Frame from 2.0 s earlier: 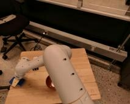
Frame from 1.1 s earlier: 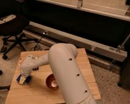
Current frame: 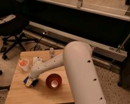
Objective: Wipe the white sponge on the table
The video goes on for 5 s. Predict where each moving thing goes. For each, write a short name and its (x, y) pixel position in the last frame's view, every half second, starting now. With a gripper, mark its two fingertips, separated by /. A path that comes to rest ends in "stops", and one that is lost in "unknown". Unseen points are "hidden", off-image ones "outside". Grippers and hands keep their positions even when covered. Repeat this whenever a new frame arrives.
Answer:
blue and white sponge: (31, 82) (30, 82) (29, 82) (29, 85) (29, 89) (28, 93) (22, 100) (14, 100) (12, 97) (10, 94) (8, 91)
robot's right gripper: (30, 81)/(31, 78) (28, 81)/(29, 79) (26, 81)/(28, 79) (26, 83)/(27, 81) (26, 88)/(28, 85) (26, 93)/(27, 90) (19, 100)/(20, 96) (11, 100)/(12, 97) (6, 100)/(7, 96) (3, 97)/(4, 94) (4, 92)/(5, 89)

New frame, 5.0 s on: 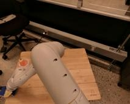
blue and white sponge: (8, 91) (11, 88) (14, 84) (18, 80) (22, 80) (27, 79) (31, 81) (33, 84) (33, 88) (31, 92) (26, 98)
robot's right gripper: (4, 92)/(5, 89) (7, 88)/(8, 85) (11, 83)/(12, 80) (15, 79)/(15, 77) (19, 78)/(20, 75) (25, 78)/(25, 76) (28, 80)/(29, 77) (30, 83)/(31, 81) (30, 87)/(31, 84) (29, 91)/(30, 88) (22, 99)/(23, 96)

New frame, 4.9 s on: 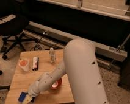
blue and white sponge: (26, 98) hidden hidden hidden hidden (5, 101) (7, 94) (10, 88) (14, 85) (19, 81) (23, 80)
robot's right gripper: (24, 97)/(24, 94) outside/(20, 101) outside outside outside outside (3, 95)/(3, 92) (6, 88)/(6, 85) (12, 84)/(12, 81) (19, 80)/(19, 78) (23, 79)/(24, 77)

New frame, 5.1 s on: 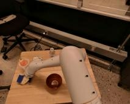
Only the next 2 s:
blue and white sponge: (24, 80) (28, 81) (30, 82) (31, 84) (32, 85)
robot's right gripper: (25, 79)/(25, 77) (28, 81)/(29, 78) (29, 83)/(30, 81) (29, 86)/(30, 83) (30, 88)/(30, 85)

